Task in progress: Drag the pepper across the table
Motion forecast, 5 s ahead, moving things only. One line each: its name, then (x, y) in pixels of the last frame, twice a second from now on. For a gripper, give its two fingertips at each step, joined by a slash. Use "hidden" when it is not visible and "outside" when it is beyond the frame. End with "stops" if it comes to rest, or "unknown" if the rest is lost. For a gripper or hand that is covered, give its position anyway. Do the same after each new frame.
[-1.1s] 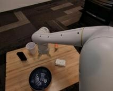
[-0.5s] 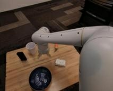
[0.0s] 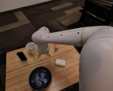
robot's right gripper: (40, 60)/(51, 59) (40, 60)/(51, 59) (40, 60)/(51, 59) (40, 60)/(51, 59) (40, 60)/(51, 59) (39, 59)/(50, 59) (43, 57)/(54, 57) (50, 53)/(60, 52) (52, 51)/(61, 50) (53, 51)/(63, 50) (54, 49)/(62, 48)

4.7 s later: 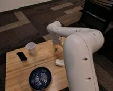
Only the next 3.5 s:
orange pepper: (56, 45) hidden hidden hidden hidden hidden (86, 55) (95, 59)
robot's right gripper: (54, 50)/(63, 49) (53, 49)/(61, 48) (53, 50)/(59, 49) (57, 49)/(59, 49) (69, 53)/(70, 53) (79, 56)/(80, 56) (86, 59)/(88, 60) (93, 62)/(94, 63)

